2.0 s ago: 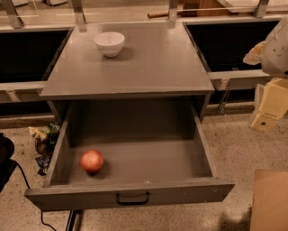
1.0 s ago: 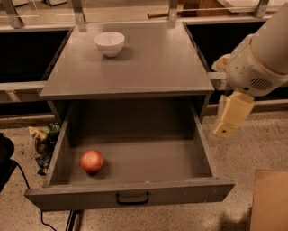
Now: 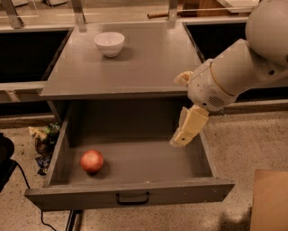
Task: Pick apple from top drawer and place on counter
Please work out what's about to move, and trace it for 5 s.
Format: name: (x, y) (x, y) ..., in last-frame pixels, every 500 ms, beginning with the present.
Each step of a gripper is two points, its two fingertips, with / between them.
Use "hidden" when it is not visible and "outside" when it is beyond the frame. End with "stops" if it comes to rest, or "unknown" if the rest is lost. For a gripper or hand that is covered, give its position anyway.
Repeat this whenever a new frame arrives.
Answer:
robot gripper: (175, 81)/(176, 144) (163, 90)/(162, 152) (146, 105)/(143, 163) (132, 112)/(126, 167) (125, 115)/(119, 169) (119, 117)/(113, 169) (108, 119)/(103, 170) (101, 125)/(94, 177) (96, 131)/(90, 181) (92, 141)/(88, 177) (89, 148)/(86, 174)

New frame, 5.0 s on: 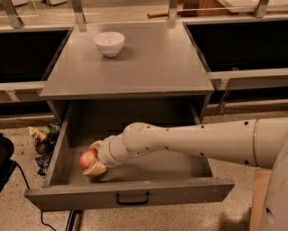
red apple: (90, 161) (89, 155) (98, 143) (109, 135) (110, 131) (120, 109) (131, 87) (131, 82) (130, 68) (131, 61) (131, 60)
robot gripper: (89, 148)/(86, 174) (87, 141)/(83, 169) (97, 129)/(93, 158) (109, 120)/(103, 150) (110, 115)/(104, 146) (120, 94)/(113, 124) (132, 73)/(123, 102) (132, 68)/(123, 97) (131, 54)/(123, 82) (132, 48)/(124, 74) (133, 48)/(124, 72)

